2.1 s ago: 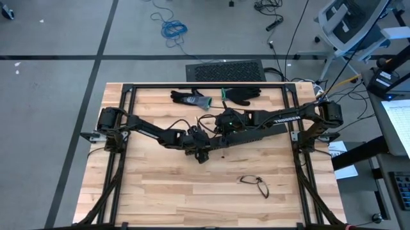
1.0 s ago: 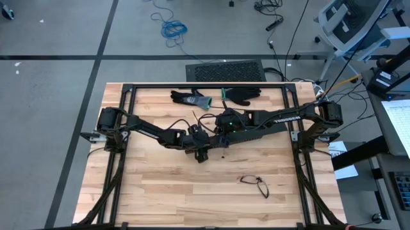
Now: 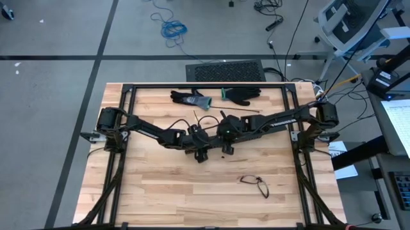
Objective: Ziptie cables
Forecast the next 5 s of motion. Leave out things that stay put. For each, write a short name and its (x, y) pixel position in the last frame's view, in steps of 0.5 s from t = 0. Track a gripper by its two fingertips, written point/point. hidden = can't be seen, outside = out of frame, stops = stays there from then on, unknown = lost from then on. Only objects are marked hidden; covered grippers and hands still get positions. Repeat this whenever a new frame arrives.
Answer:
robot's left gripper: (207, 139)/(210, 147) (207, 139)/(210, 147) (207, 139)/(210, 148) (199, 143)/(203, 155) (199, 144)/(203, 157) (200, 144)/(204, 156) (203, 138)/(208, 150) (204, 138)/(207, 148) stops
robot's right gripper: (221, 139)/(221, 139) (214, 143)/(214, 143) (212, 143)/(212, 143) (211, 143)/(211, 143) (210, 141)/(210, 141) (209, 138)/(209, 138) (214, 137)/(214, 137) (214, 137)/(214, 137) (214, 137)/(214, 137) (224, 133)/(224, 133) (222, 137)/(222, 137)

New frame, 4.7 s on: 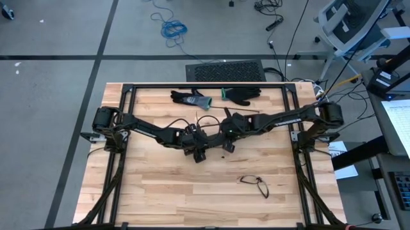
black zip tie: (199, 130) (199, 130) (195, 131) (193, 132) (193, 132) (192, 133) (190, 133) (191, 134) (192, 135) stops
dark looped cable: (208, 125) (207, 126) (205, 127) (202, 128) (201, 128) (199, 126) (197, 124) (198, 127) (199, 128) (201, 127) (204, 126)
robot's left gripper: (204, 138)/(207, 147) (204, 138)/(207, 147) (202, 141)/(205, 150) (196, 142)/(199, 151) (198, 140)/(201, 148) (197, 135)/(200, 144) (194, 134)/(197, 144) (190, 139)/(192, 149) (193, 141)/(197, 150) (197, 139)/(201, 148) (198, 139)/(202, 149)
robot's right gripper: (223, 135)/(223, 135) (217, 139)/(217, 139) (206, 143)/(206, 143) (206, 144)/(206, 144) (205, 143)/(205, 143) (204, 143)/(204, 143) (202, 133)/(202, 133) (214, 122)/(214, 122) (220, 125)/(220, 125) stops

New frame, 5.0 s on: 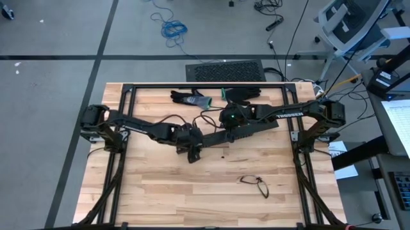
black zip tie: (194, 132) (195, 130) (197, 127) (199, 126) stops
robot's right gripper: (220, 125)/(220, 125) (220, 125)/(220, 125) (220, 125)/(220, 125) (220, 125)/(220, 125) (220, 125)/(220, 125) (220, 125)/(220, 125) (225, 130)/(225, 130) (218, 137)/(218, 137) (225, 128)/(225, 128) (221, 128)/(221, 128) (229, 125)/(229, 125)

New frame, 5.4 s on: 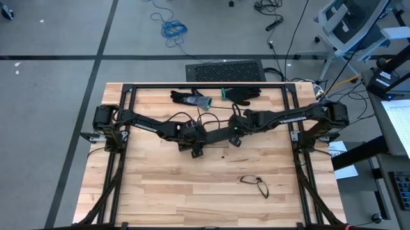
black zip tie: (201, 126) (199, 126) (198, 126) (197, 127) (195, 128) (194, 127) stops
robot's left gripper: (202, 135)/(204, 144) (201, 135)/(203, 144) (200, 135)/(203, 143) (199, 134)/(203, 147) (195, 131)/(199, 146) (195, 136)/(198, 151) (193, 133)/(198, 146) (195, 134)/(200, 148) stops
robot's right gripper: (235, 129)/(235, 129) (222, 134)/(222, 134) (214, 137)/(214, 137) stops

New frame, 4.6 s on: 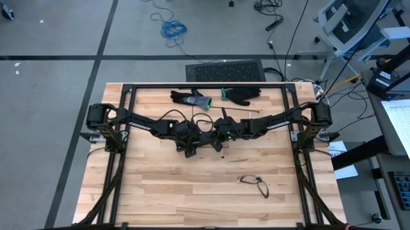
robot's right gripper: (212, 136)/(212, 136) (212, 136)/(212, 136) (213, 136)/(213, 136) (212, 136)/(212, 136) (210, 134)/(210, 134) (220, 128)/(220, 128) (227, 129)/(227, 129) (213, 136)/(213, 136) (201, 131)/(201, 131) (216, 121)/(216, 121) (228, 130)/(228, 130)

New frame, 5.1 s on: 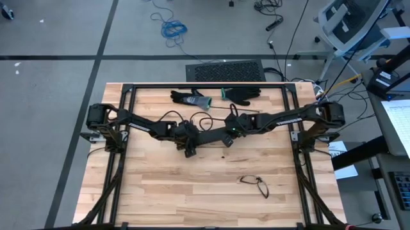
black zip tie: (193, 130) (193, 130) (193, 130) (193, 130) (191, 131) (184, 132) stops
dark looped cable: (201, 123) (201, 123) (201, 123) (201, 123) (199, 123) (190, 124) stops
robot's left gripper: (197, 136)/(199, 145) (196, 137)/(198, 145) (196, 136)/(199, 145) (197, 136)/(200, 146) (196, 133)/(198, 148) (185, 138)/(188, 152) (183, 133)/(187, 147) (184, 139)/(187, 153) (183, 138)/(186, 150) (180, 141)/(183, 151) (180, 140)/(183, 150)
robot's right gripper: (227, 132)/(227, 132) (215, 136)/(215, 136) (209, 135)/(209, 135) stops

